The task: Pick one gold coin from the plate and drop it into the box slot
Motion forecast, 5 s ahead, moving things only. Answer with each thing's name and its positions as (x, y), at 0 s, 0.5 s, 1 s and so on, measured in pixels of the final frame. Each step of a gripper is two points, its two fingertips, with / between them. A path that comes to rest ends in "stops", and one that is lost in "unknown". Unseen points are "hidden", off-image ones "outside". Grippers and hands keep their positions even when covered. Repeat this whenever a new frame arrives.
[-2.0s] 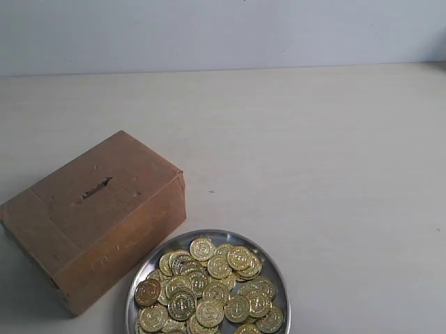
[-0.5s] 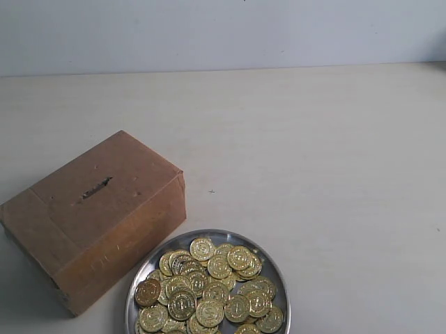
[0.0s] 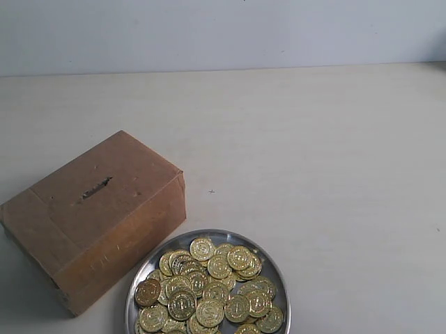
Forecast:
robot's right gripper: outside outside outside outside outside (382, 123)/(382, 123) (268, 223)/(268, 223) (225, 285)/(229, 275) (223, 309)/(232, 272) (249, 327)/(246, 285) (254, 333)/(248, 279)

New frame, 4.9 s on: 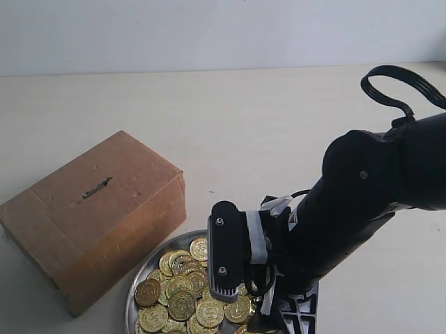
robot's right gripper: (254, 333)/(248, 279) (247, 328)/(243, 278) (243, 327)/(239, 281) (247, 332)/(242, 286) (239, 321)/(234, 276) (237, 323)/(232, 278) (238, 327)/(233, 282) (235, 326)/(231, 282) (235, 327)/(231, 282) (234, 330)/(231, 286) (233, 323)/(231, 290)

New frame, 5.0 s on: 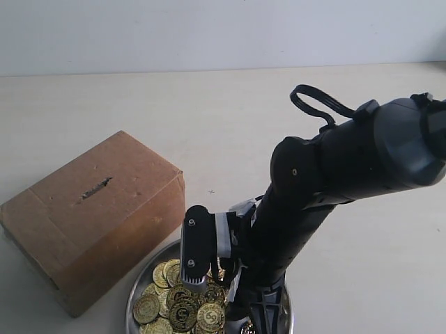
robot's left gripper: outside outside outside outside outside outside outside outside outside outside (26, 264)/(26, 264)
robot's right gripper: (233, 323)/(231, 290) (229, 317)/(227, 283) (220, 306)/(219, 271) (218, 304)/(217, 269) (208, 298)/(210, 263) (204, 298)/(207, 264) (203, 298)/(207, 264) (203, 298)/(207, 264) (201, 299)/(205, 265) (190, 271)/(195, 234) (190, 266)/(193, 224)

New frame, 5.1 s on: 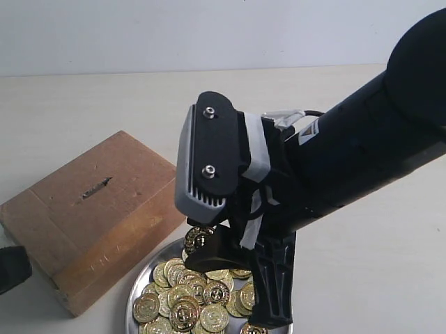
gold coin: hidden (85, 151) (90, 167) (93, 175) hidden hidden hidden hidden hidden hidden hidden
robot's left gripper: (33, 262)/(34, 261) (97, 149)/(98, 150) (93, 171)/(94, 172) (96, 180)/(96, 181) (100, 187)/(101, 188) (88, 174)/(112, 193) (34, 67)/(34, 67) outside outside stops
robot's right gripper: (191, 269)/(193, 226) (233, 229)/(233, 228) (233, 229)/(233, 228) (233, 230)/(234, 229) (235, 234)/(235, 233) (236, 235)/(236, 234) (207, 145)/(207, 145) (201, 107)/(201, 107) (208, 86)/(208, 86) outside outside

